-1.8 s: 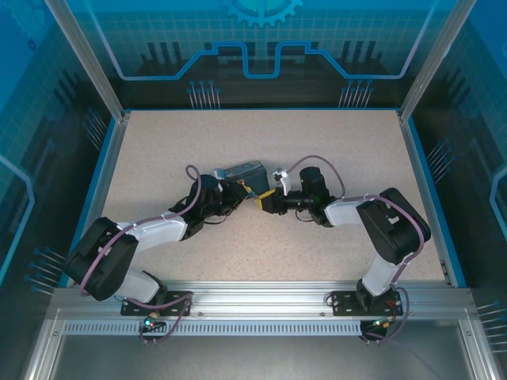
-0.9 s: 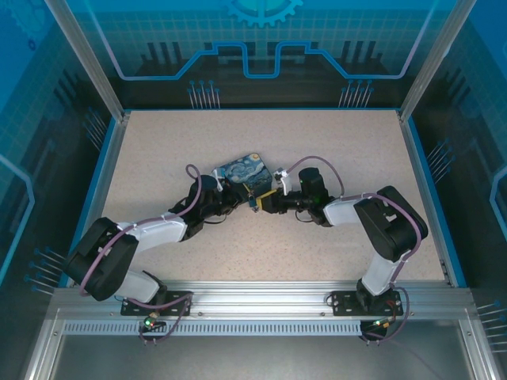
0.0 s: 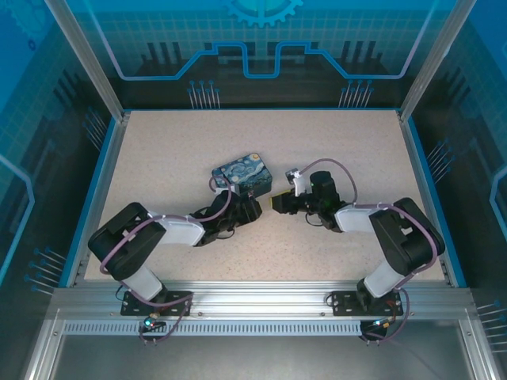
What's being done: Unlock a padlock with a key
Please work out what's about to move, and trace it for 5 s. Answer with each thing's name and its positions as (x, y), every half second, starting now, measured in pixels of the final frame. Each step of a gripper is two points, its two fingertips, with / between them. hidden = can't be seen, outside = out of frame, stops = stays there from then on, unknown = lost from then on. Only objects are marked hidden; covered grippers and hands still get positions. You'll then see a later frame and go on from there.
small blue padlock: (250, 202) (250, 202) (250, 201) (251, 199) (251, 195) (251, 192) (251, 191) (251, 190) (251, 190) (249, 189) (249, 194)
small metal key: (253, 209) (253, 209) (253, 208) (257, 205) (257, 202) (256, 200) (257, 199) (257, 197) (257, 197) (255, 196) (254, 200)
robot's left gripper: (241, 209)/(256, 204) (242, 201)/(257, 198) (246, 198)/(255, 196) (250, 196)/(252, 195) (248, 189)/(249, 189) (249, 192)/(250, 191) (249, 191)/(250, 190) (248, 189)/(249, 188) (248, 190)/(249, 189) (247, 191)/(248, 190) (247, 194)/(248, 193)
robot's right gripper: (270, 198)/(277, 196) (274, 198)/(281, 196) (275, 197)/(282, 195) (275, 198)/(281, 195) (274, 204)/(282, 198) (268, 214)/(277, 204) (259, 208)/(266, 197) (257, 201)/(263, 193) (258, 196)/(259, 195) (257, 199)/(257, 199) (256, 203)/(256, 203)

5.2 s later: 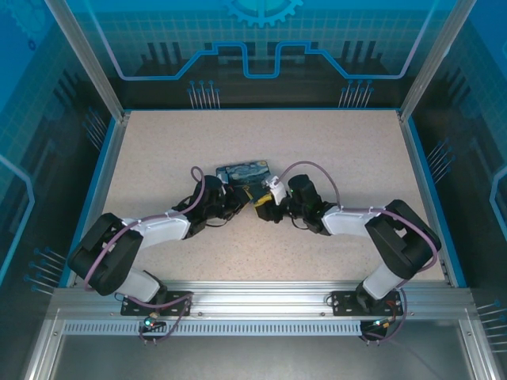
small blue padlock: (249, 196) (245, 207) (245, 208) (244, 208) (244, 207) (246, 207) (248, 206) (250, 205) stops
small metal key: (253, 202) (249, 214) (250, 214) stops
robot's left gripper: (247, 195)/(248, 194) (242, 204)/(243, 203) (236, 207)/(243, 201) (211, 197)/(225, 185) (202, 188)/(216, 175) (215, 187)/(228, 176) (213, 174)/(226, 165) (230, 175)/(243, 167) stops
robot's right gripper: (255, 206)/(260, 201) (269, 206)/(277, 200) (272, 208)/(281, 203) (271, 209)/(286, 203) (253, 181)/(271, 180) (250, 170)/(269, 168) (271, 186)/(287, 183) (256, 211)/(268, 207) (252, 205)/(261, 203) (250, 206)/(256, 205) (257, 206)/(258, 206)

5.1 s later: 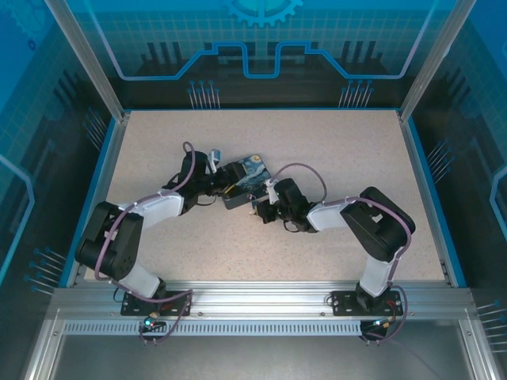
starry night tin box: (243, 181) (242, 183) (241, 186) (240, 188) (240, 188) (240, 188) (239, 188) (239, 188) (236, 189) stops
small blue padlock: (254, 203) (256, 203) (257, 203) (258, 203) (258, 203) (258, 204) (258, 204) (260, 198) (267, 192) (273, 216) (278, 230)
small metal key: (254, 213) (256, 212) (259, 212) (261, 211) (260, 211) (260, 212) (260, 212) (261, 207) (265, 201) (274, 226) (279, 240)
robot's left gripper: (232, 179)/(245, 170) (238, 186)/(250, 178) (241, 191)/(253, 182) (241, 191)/(253, 182) (241, 191)/(253, 182) (240, 191)/(253, 182) (240, 191)/(253, 181) (238, 193)/(251, 184) (234, 193)/(249, 184) (200, 180)/(218, 168) (196, 189)/(214, 177)
robot's right gripper: (258, 206)/(259, 206) (266, 204)/(266, 204) (262, 207)/(269, 205) (261, 204)/(268, 202) (260, 204)/(265, 203) (257, 202)/(259, 202) (259, 203)/(260, 203) (260, 196)/(260, 196) (272, 186)/(272, 186) (275, 219)/(275, 219) (279, 229)/(281, 230)

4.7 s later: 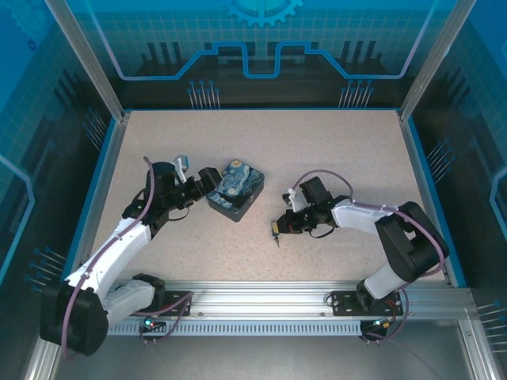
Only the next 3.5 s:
robot's left gripper: (198, 186)/(217, 174) (193, 189)/(212, 177) (155, 189)/(178, 174) (141, 200)/(168, 190) (159, 183)/(186, 181) (165, 173)/(191, 173) (165, 174)/(191, 173) unknown
robot's right gripper: (277, 229)/(277, 229) (280, 227)/(286, 228) (303, 200)/(323, 199) (345, 194)/(373, 197) (336, 183)/(362, 183) (329, 174)/(356, 172) (329, 175)/(356, 173) unknown

